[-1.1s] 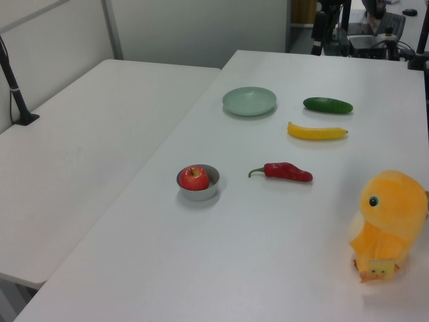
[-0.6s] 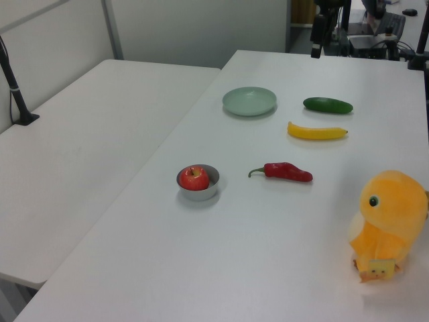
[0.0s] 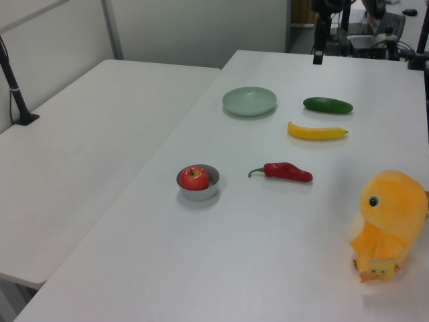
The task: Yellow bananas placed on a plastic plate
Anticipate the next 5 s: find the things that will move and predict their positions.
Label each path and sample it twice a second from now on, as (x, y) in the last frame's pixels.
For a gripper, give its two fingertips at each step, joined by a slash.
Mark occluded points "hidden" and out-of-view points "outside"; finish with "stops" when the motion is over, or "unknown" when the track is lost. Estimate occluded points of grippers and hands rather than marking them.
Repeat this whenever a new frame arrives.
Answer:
yellow banana: (316, 133) (316, 133) (316, 133) (316, 133) (316, 133) (316, 132) (315, 131) (298, 99) (267, 83) (252, 89) (248, 96)
gripper: (320, 51)/(317, 63) (317, 63)/(316, 76) (313, 79)/(308, 91) (310, 104)/(305, 117) (314, 123)/(311, 138) (314, 133)/(313, 140) (313, 134)/(312, 138) (297, 101)/(295, 105) (264, 81)/(261, 84) (249, 86)/(245, 88) (245, 95)/(240, 97)

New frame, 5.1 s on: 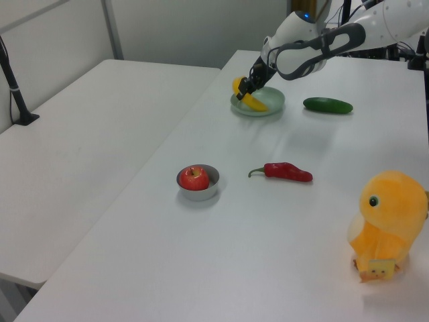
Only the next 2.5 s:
gripper: (246, 96)/(240, 98) (254, 93)/(239, 97) (262, 64)/(247, 68) (309, 34)/(294, 38) (337, 25)/(326, 32) (321, 36)/(314, 44)

